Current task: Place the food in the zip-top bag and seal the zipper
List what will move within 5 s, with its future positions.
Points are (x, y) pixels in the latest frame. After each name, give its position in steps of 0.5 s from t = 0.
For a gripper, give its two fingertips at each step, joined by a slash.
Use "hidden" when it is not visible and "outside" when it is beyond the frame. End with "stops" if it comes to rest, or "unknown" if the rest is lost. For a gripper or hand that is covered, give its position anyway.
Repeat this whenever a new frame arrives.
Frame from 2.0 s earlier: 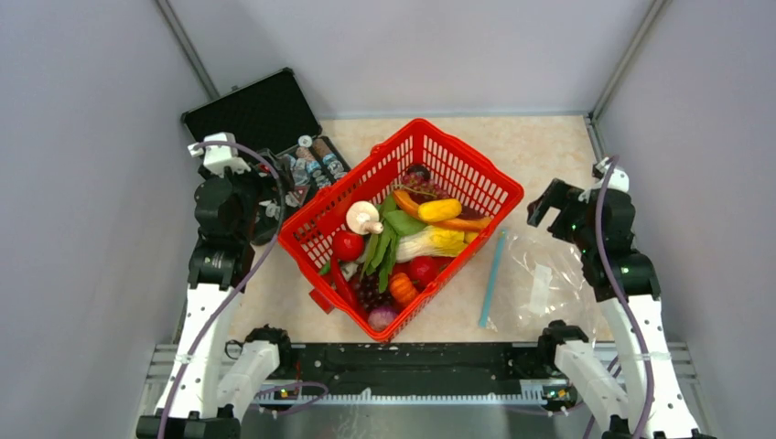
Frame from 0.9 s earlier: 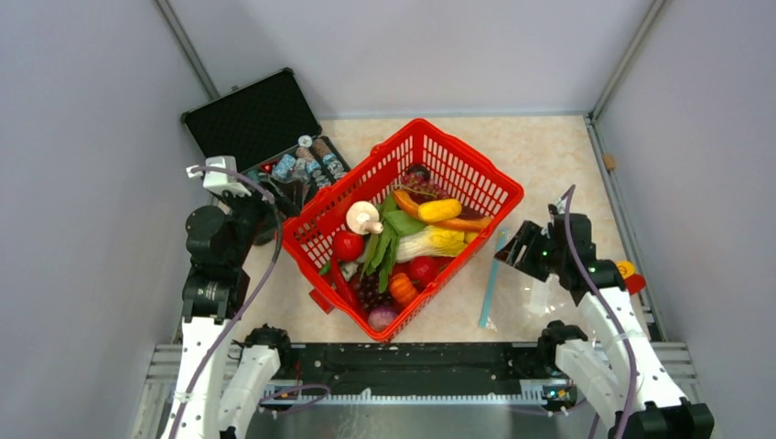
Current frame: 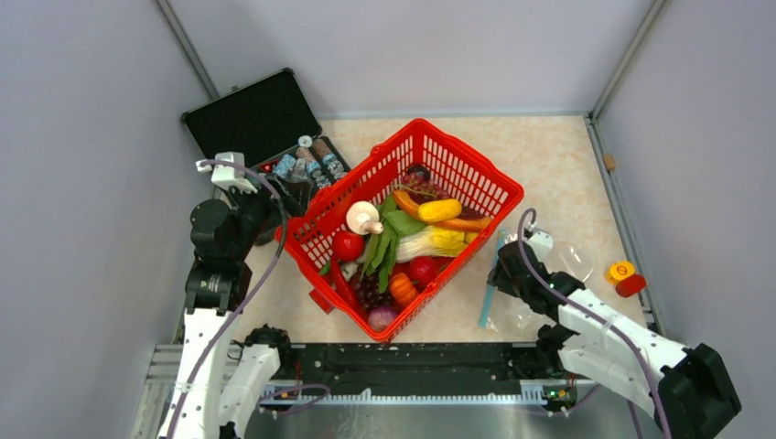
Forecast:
clear zip-top bag: (542, 286) (542, 286) (542, 285) (545, 286) (546, 286) (546, 286) (546, 286) (546, 286) (548, 283) (555, 274) (560, 263)
robot's left gripper: (277, 182)/(309, 179) (273, 185)/(305, 179) (272, 186)/(304, 179) (273, 189)/(305, 181) (277, 189)/(308, 181) (283, 190)/(313, 183) (284, 190)/(314, 183) (284, 190)/(315, 183) (284, 190)/(314, 183) (295, 189)/(323, 186) (371, 191)/(394, 213)
robot's right gripper: (491, 274)/(506, 280) (492, 280)/(503, 284) (486, 278)/(499, 281) (493, 279)/(494, 279) (493, 272)/(503, 277) (524, 249)/(544, 268) (513, 220)/(534, 241) (517, 225)/(533, 248) (517, 233)/(529, 251) (524, 242)/(525, 243) (546, 218)/(547, 219)

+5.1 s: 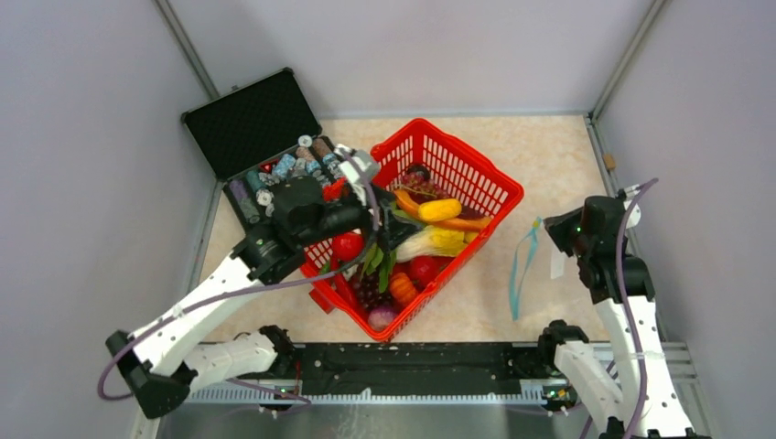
clear zip-top bag: (560, 258) (551, 237) (546, 232) (543, 232) (540, 233) (533, 240) (533, 244) (518, 246) stops
robot's left gripper: (399, 198)/(421, 225) (458, 225)/(479, 254) (497, 228)/(513, 255) (511, 246)/(514, 252) (519, 245)/(519, 245) (522, 231)/(522, 231) stops
robot's right gripper: (549, 220)/(549, 221) (550, 202)/(550, 203) (545, 202)/(545, 203) (546, 200)/(547, 201) (545, 194)/(556, 205) (552, 204)/(582, 218) (560, 181)/(599, 196) (555, 176)/(593, 189) (522, 219)/(542, 224) (526, 217)/(542, 222) (536, 214)/(551, 219)

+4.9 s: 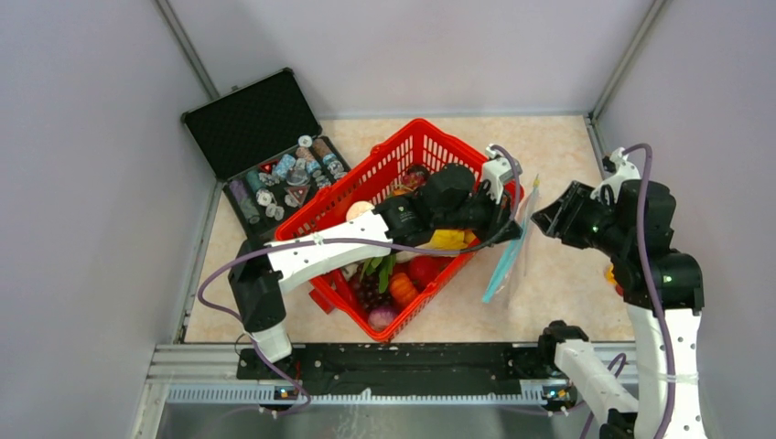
clear zip-top bag: (517, 244) (517, 245) (517, 246) (517, 248) (516, 249) (516, 249) (519, 248) (529, 246) (529, 256) stops
robot's left gripper: (524, 234)/(524, 234) (525, 235)/(525, 235) (525, 234)/(525, 234) (523, 235)/(523, 235) (522, 233)/(522, 233) (522, 233)/(522, 233) (518, 227)/(518, 227) (505, 220)/(505, 220) (505, 219)/(523, 234) (470, 199)/(497, 222) (375, 196)/(405, 203)
robot's right gripper: (535, 215)/(550, 220) (537, 213)/(553, 218) (521, 218)/(537, 222) (523, 218)/(535, 221) (525, 219)/(536, 222) (530, 220)/(535, 221) (531, 229)/(533, 229) (558, 230)/(559, 230) (548, 237)/(549, 238) (542, 231)/(544, 231) (540, 229)/(541, 230)

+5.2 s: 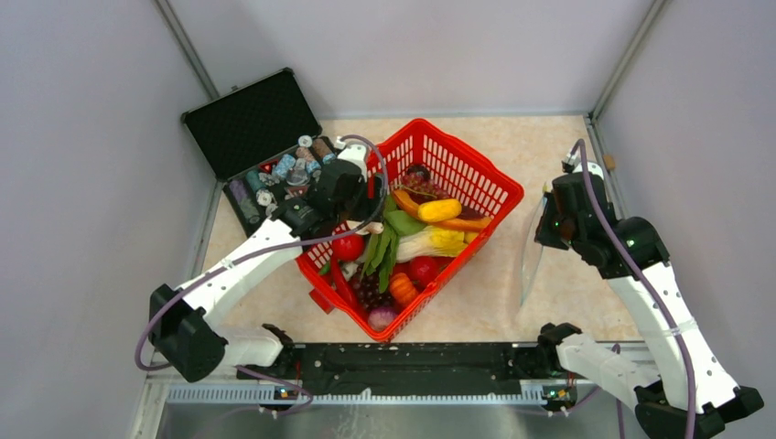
robot's left gripper: (353, 202)/(383, 205) (349, 210)/(379, 211) (349, 215)/(378, 214) (355, 231)/(372, 232) (350, 224)/(373, 226) (349, 222)/(371, 225) (357, 225)/(367, 226) (359, 215)/(363, 215) (338, 215)/(360, 217) (343, 226)/(359, 226) (348, 226)/(350, 226)

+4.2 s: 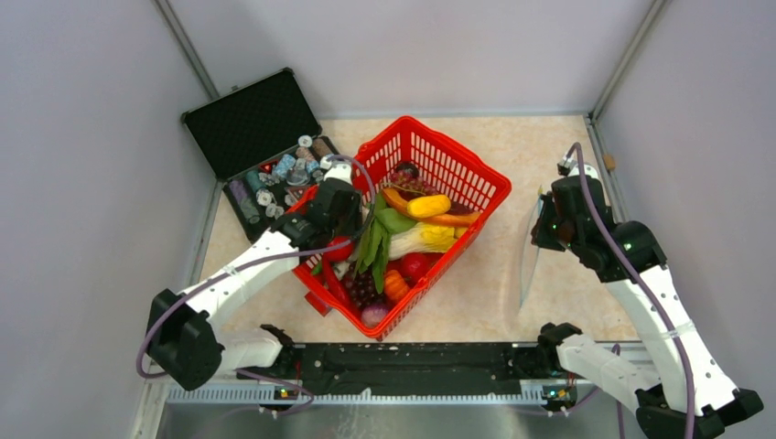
red plastic basket: (392, 227) (389, 226) (387, 224) (387, 224) (387, 224) (383, 223) (382, 222) (380, 221) stops
brown-capped mushroom: hidden hidden (354, 213) (350, 217) (348, 218) (345, 220) (343, 222) (341, 224) (340, 224) (340, 222) (341, 218)
robot's left gripper: (339, 220)/(358, 221) (345, 228)/(356, 227) (347, 222)/(347, 222) (343, 209)/(350, 209) (335, 219)/(351, 217) (329, 217)/(349, 215) (323, 221)/(340, 218) (334, 222)/(339, 221) (339, 221)/(339, 221) (313, 224)/(343, 217) (325, 215)/(344, 209)

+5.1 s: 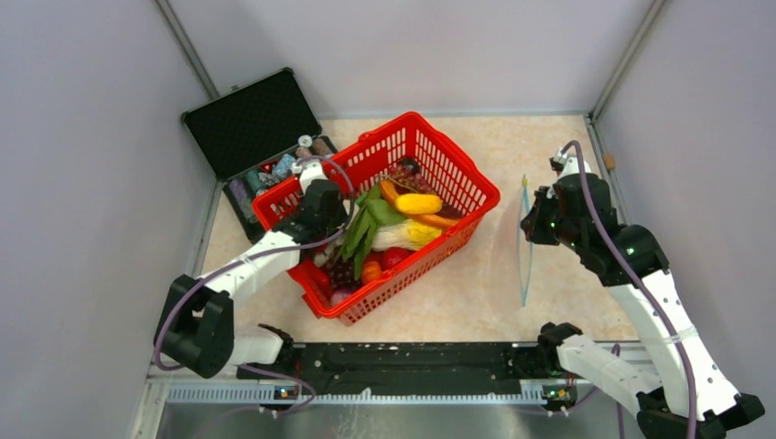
brown-capped mushroom: (341, 217) (343, 216) (338, 220) (332, 225) (332, 226) (333, 225) (333, 225) (333, 226) (347, 212) (366, 192) (472, 212)
robot's left gripper: (332, 212)/(342, 209) (339, 210)/(342, 209) (339, 211)/(344, 210) (338, 202)/(343, 202) (327, 209)/(360, 219) (327, 206)/(353, 208) (329, 216)/(355, 215) (339, 221)/(339, 221) (334, 208)/(334, 208) (368, 192)/(368, 192) (472, 213)/(472, 213)

